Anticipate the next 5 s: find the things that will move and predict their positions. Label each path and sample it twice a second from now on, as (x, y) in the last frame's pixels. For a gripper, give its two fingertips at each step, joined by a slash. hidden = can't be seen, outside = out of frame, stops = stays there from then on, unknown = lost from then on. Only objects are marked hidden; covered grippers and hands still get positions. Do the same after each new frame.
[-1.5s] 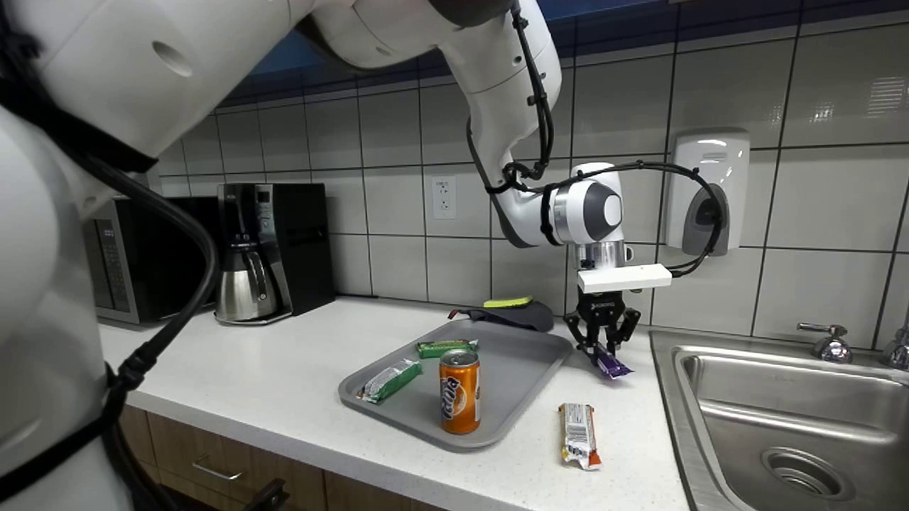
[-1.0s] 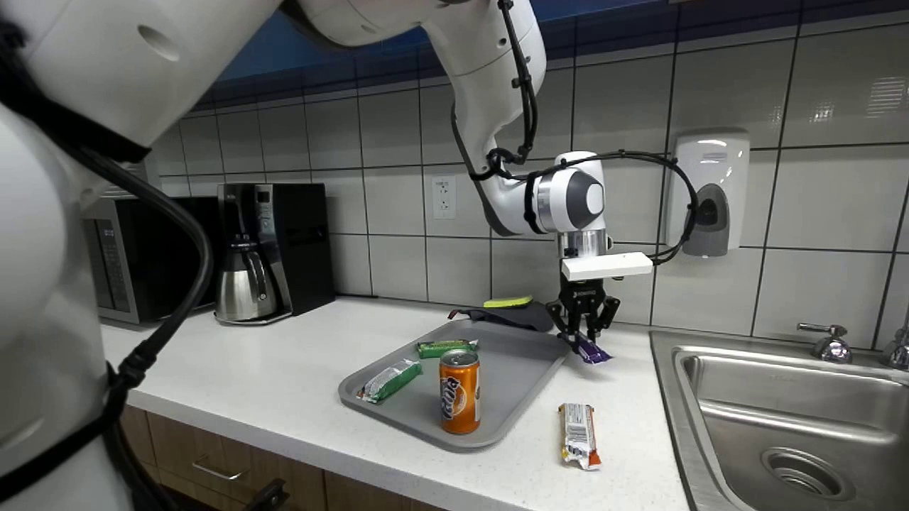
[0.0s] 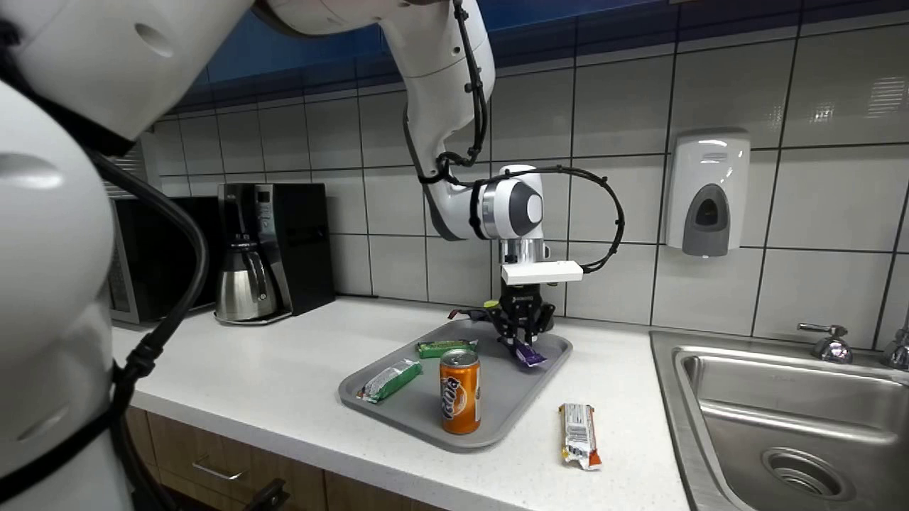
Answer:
gripper: (529, 354)/(516, 356) (520, 357)/(508, 358) (531, 352)/(498, 355) (553, 335)/(511, 341) (565, 337)/(519, 341) (570, 352)/(518, 354) (576, 370)/(520, 369) (594, 383)/(534, 380) (616, 396)/(552, 391) (620, 411)/(555, 406) (617, 429)/(552, 422)

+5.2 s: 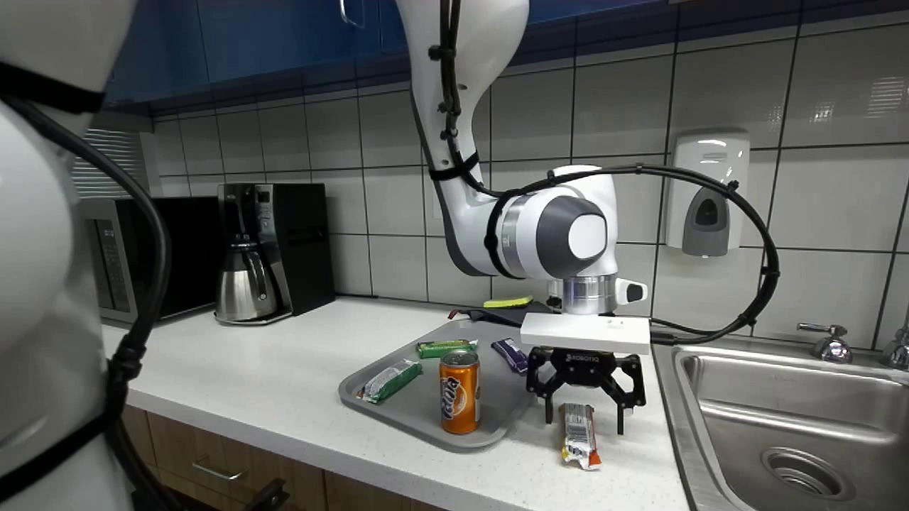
silver and orange snack bar: (578, 434) (578, 434) (578, 434) (578, 434) (578, 434) (578, 434) (579, 434) (582, 431) (571, 413) (552, 388) (535, 381)
gripper: (618, 431)/(552, 423) (616, 432)/(551, 424) (612, 437)/(547, 429) (609, 438)/(545, 430) (613, 439)/(548, 431) (618, 438)/(552, 430) (604, 439)/(562, 434) (599, 436)/(569, 433) (594, 409)/(565, 407) (567, 386)/(541, 386) (538, 370)/(514, 371)

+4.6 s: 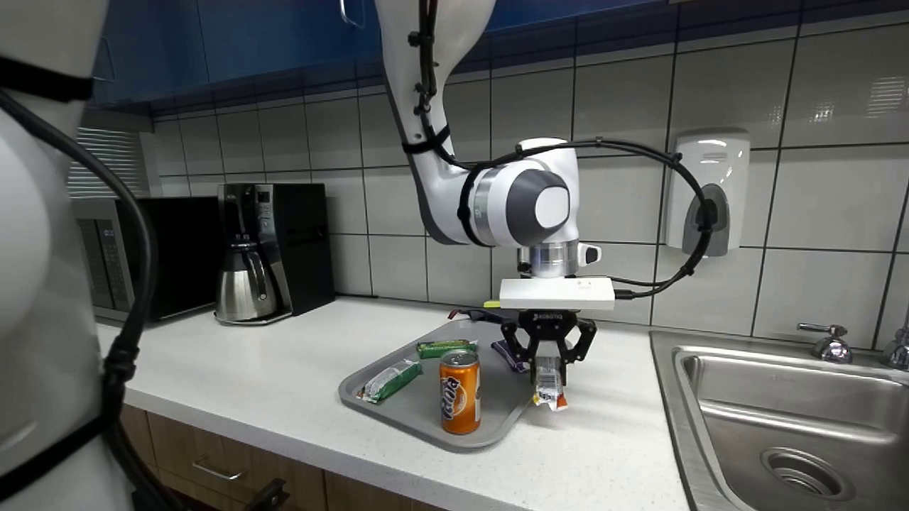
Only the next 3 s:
silver and orange snack bar: (548, 383) (532, 380) (516, 377) (501, 375) stops
gripper: (562, 383)/(536, 383) (533, 368)/(509, 370) (513, 373)/(491, 374) (519, 376)/(485, 378) (534, 360)/(486, 364) (542, 351)/(490, 355) (555, 330)/(498, 333)

